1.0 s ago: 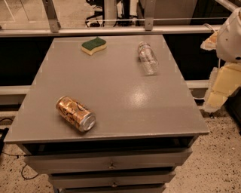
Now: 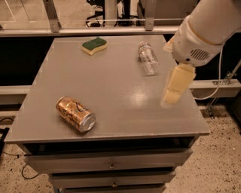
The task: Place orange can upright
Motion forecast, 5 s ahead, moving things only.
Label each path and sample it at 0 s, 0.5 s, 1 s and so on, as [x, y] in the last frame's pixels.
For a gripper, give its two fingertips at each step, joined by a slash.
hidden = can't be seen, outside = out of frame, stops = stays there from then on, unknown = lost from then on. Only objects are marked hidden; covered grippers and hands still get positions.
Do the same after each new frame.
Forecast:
orange can: [76, 114] [77, 113] [76, 113] [77, 113] [77, 113] [77, 113] [77, 113] [81, 108] [84, 105] [80, 90] [82, 81]
robot gripper: [166, 105]/[165, 48] [133, 110]/[141, 53] [107, 114]/[120, 58] [84, 119]/[101, 66] [65, 122]/[87, 72] [54, 122]/[80, 77] [49, 122]/[79, 80] [64, 114]/[81, 91] [70, 110]/[82, 93] [63, 93]/[75, 77] [65, 80]/[75, 65]

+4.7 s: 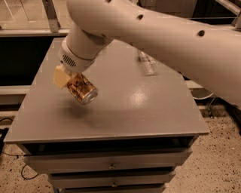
orange can: [78, 86] [85, 78] [91, 71] [100, 66] [110, 68] [117, 72] [120, 75] [122, 78] [124, 80] [126, 82] [126, 81]
robot gripper: [61, 87]/[73, 71] [67, 77]/[76, 62] [73, 68]/[79, 52] [83, 63]/[86, 45] [96, 68]/[96, 47] [106, 73]/[105, 51] [111, 75]/[110, 55] [114, 77]/[113, 57] [117, 83]/[116, 59] [124, 93]/[121, 56] [137, 95]/[133, 48]

